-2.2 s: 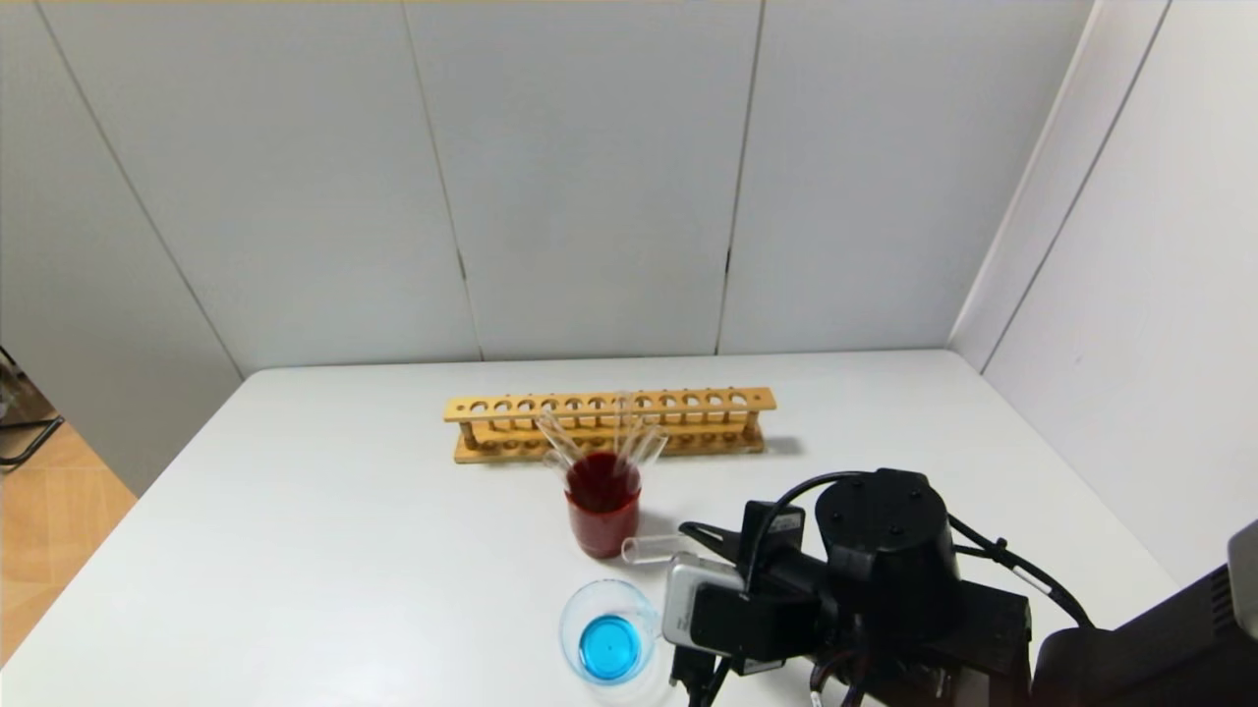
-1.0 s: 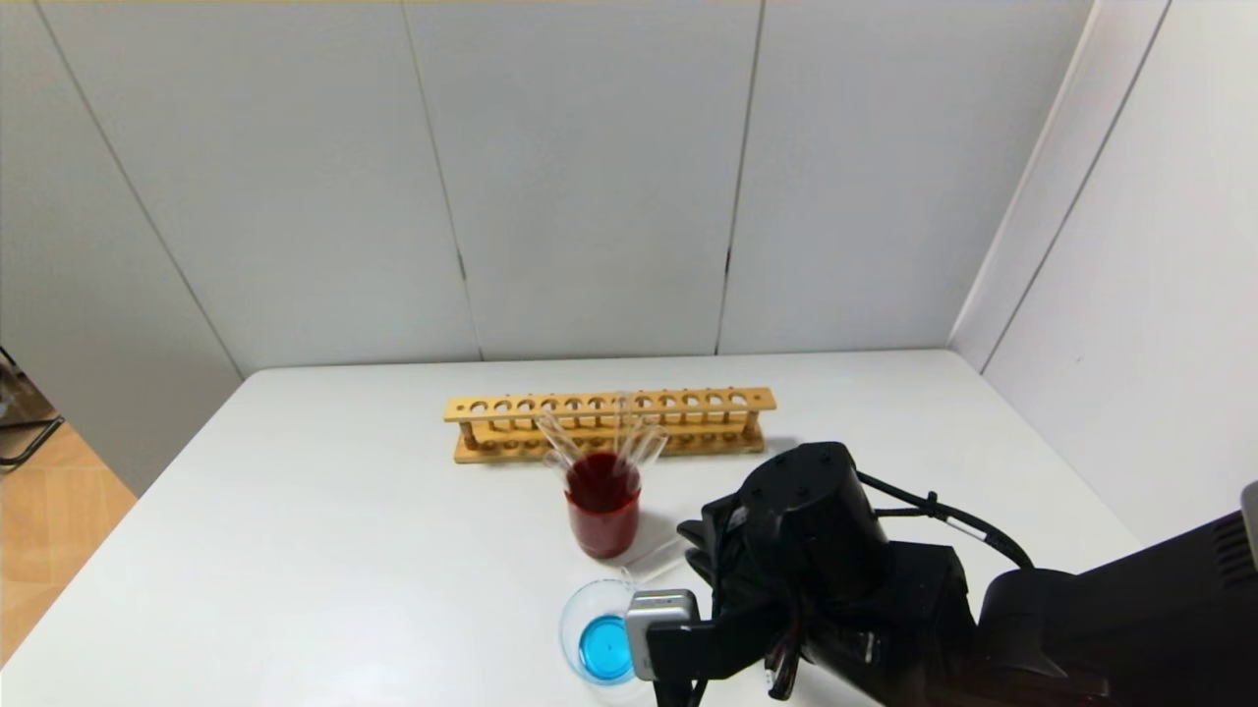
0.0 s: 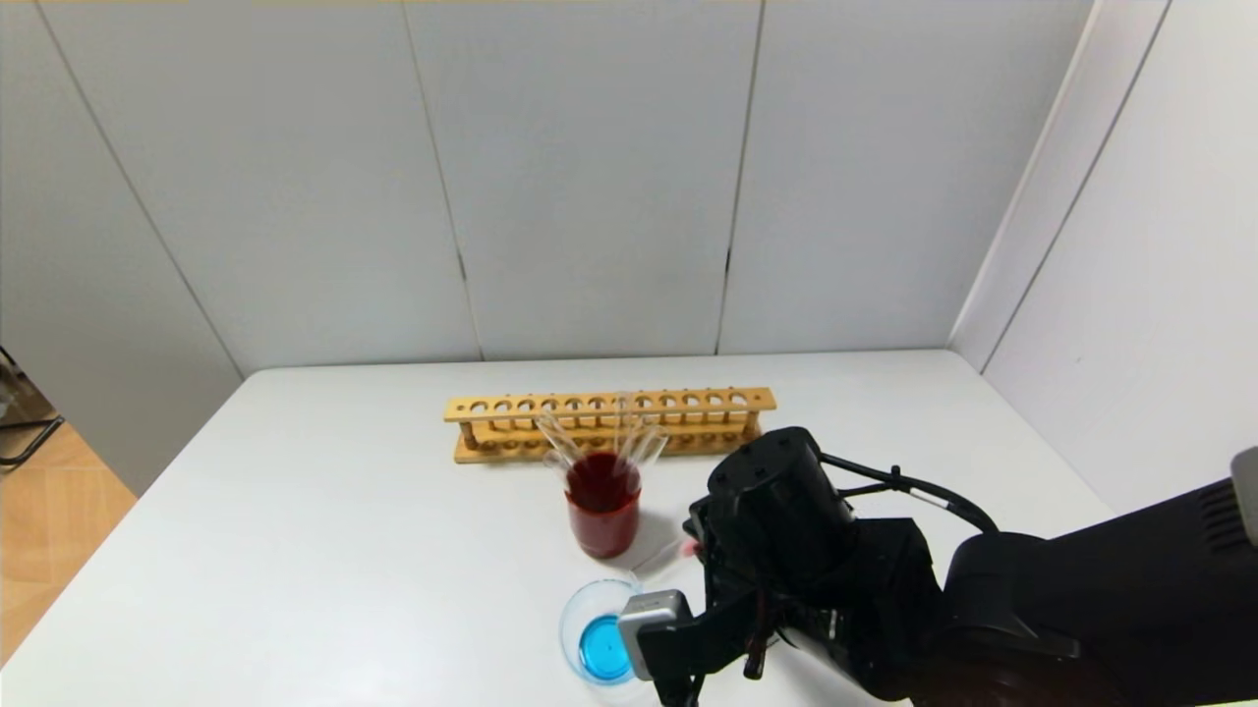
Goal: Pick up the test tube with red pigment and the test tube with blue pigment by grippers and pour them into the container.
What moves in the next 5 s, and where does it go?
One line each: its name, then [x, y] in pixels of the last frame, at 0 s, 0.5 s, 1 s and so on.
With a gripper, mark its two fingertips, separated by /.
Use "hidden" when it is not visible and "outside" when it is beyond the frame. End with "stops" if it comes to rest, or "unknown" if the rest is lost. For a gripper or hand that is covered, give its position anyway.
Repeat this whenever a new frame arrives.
test tube with red pigment: [715, 517] [711, 515] [706, 507] [695, 491] [689, 486] [686, 495] [688, 494] [691, 490] [688, 485] [673, 487] [637, 473]
robot's right gripper: [697, 538]/[691, 522] [694, 529]/[687, 513] [693, 520]/[686, 505] [683, 502]/[676, 487] [675, 501]/[667, 487] [672, 508]/[663, 494] [678, 510]/[667, 498] [682, 504]/[671, 492] [675, 493]/[663, 482] [658, 500]/[646, 489] [656, 506]/[644, 494]

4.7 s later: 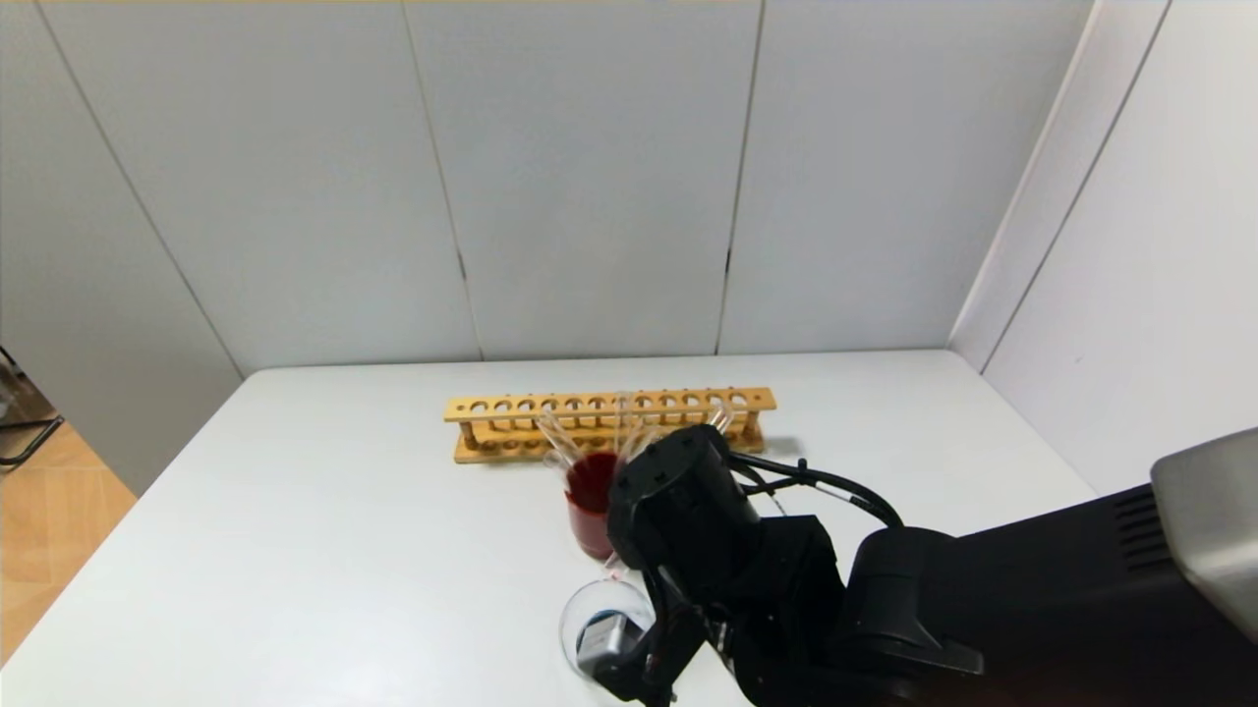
test tube with red pigment: [668, 487] [621, 466] [574, 446] [556, 408] [580, 425] [598, 446] [595, 452] [598, 443] [594, 448] [594, 475] [589, 483]
robot's right gripper: [660, 506]/[648, 495] [646, 508]/[635, 495] [561, 471]/[565, 452] [533, 382]/[553, 373] [589, 410]/[606, 406] [576, 424]/[592, 418] [581, 422]/[597, 416] [581, 408]/[596, 402] [582, 416]/[595, 409] [584, 436]/[597, 428] [581, 436]/[594, 428]

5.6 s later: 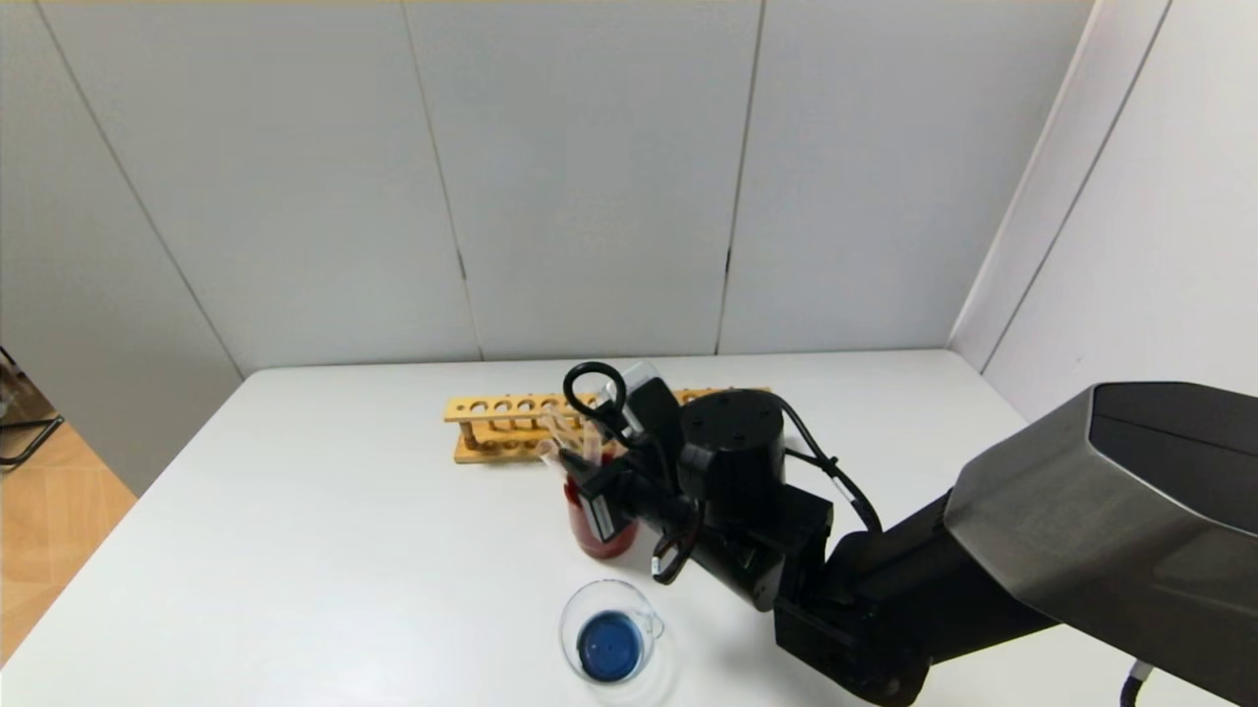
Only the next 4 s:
robot's right gripper: [564, 446]/[605, 421] [540, 440]/[626, 389] [669, 227]/[773, 181] [1138, 19]/outside outside outside outside outside outside

